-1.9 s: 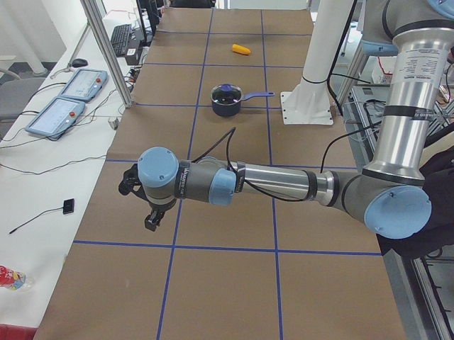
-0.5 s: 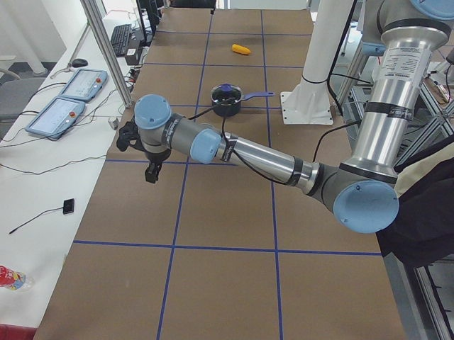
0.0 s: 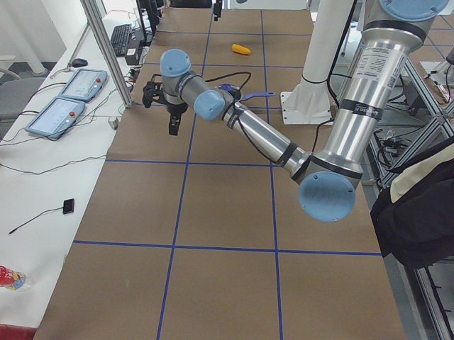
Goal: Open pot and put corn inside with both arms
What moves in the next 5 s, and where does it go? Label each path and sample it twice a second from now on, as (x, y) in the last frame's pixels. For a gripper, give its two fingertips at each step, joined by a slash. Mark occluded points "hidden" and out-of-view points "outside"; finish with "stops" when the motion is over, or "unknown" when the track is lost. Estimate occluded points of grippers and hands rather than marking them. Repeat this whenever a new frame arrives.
robot's left gripper: (175, 134)/(180, 114) (192, 106)/(194, 89) (206, 94)/(206, 79) (215, 86)/(214, 72) (219, 85)/(219, 72) (222, 89)/(222, 76) (223, 92)/(223, 80) stops
robot's right gripper: (216, 23)/(219, 19) (224, 28)/(227, 24) (231, 39)/(234, 34) (235, 45)/(238, 39) (237, 48)/(240, 42) (238, 49)/(241, 43) (238, 51)/(241, 45) (238, 52)/(241, 46) (238, 52)/(241, 47) (237, 55)/(239, 50) (236, 54)/(238, 52)

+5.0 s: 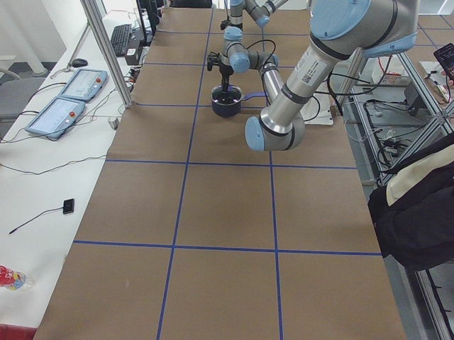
glass pot lid: (226, 93) (228, 93) (229, 93) (224, 98) (220, 104) (216, 116) (212, 140) (210, 166) (216, 184) (215, 189) (214, 192)
yellow corn cob: hidden hidden (231, 45) (227, 51) (223, 56) (220, 61) (223, 67) (228, 76) (229, 86) (229, 92) (228, 97)
robot's left gripper: (223, 95)/(223, 84) (226, 95)/(227, 84) (226, 95)/(227, 87) (225, 92)/(226, 84) (219, 97)/(222, 88) (214, 115)/(217, 106) (209, 139)/(215, 130) (206, 168)/(213, 158) (212, 187)/(219, 175) (214, 191)/(221, 179) (213, 195)/(219, 184)
robot's right gripper: (236, 54)/(238, 51) (231, 49)/(233, 47) (229, 46)/(231, 45) (226, 46)/(228, 45) (217, 51)/(220, 50) (216, 65)/(220, 64) (218, 70)/(222, 68) (225, 81)/(228, 78) (225, 89)/(228, 86) (226, 96)/(229, 92) (226, 99)/(229, 96)

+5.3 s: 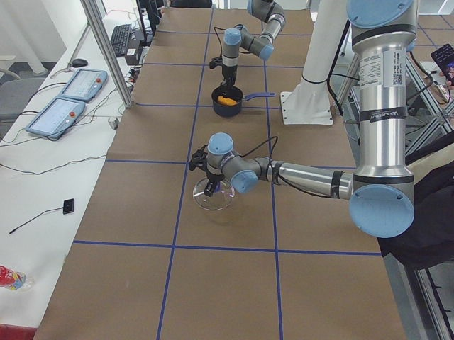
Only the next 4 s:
robot's left gripper: (210, 194)/(217, 183) (208, 193)/(215, 182) (205, 193)/(211, 182) (203, 193)/(210, 182) (203, 194)/(210, 182) (197, 189)/(206, 173) (178, 190)/(188, 172) (168, 213)/(181, 192) (167, 225)/(180, 204)
robot's right gripper: (225, 99)/(229, 95) (215, 92)/(223, 86) (206, 81)/(214, 76) (202, 74)/(210, 70) (199, 68)/(207, 64) (194, 51)/(201, 47) (193, 30)/(197, 25) (201, 16)/(203, 10) (209, 10)/(211, 5)

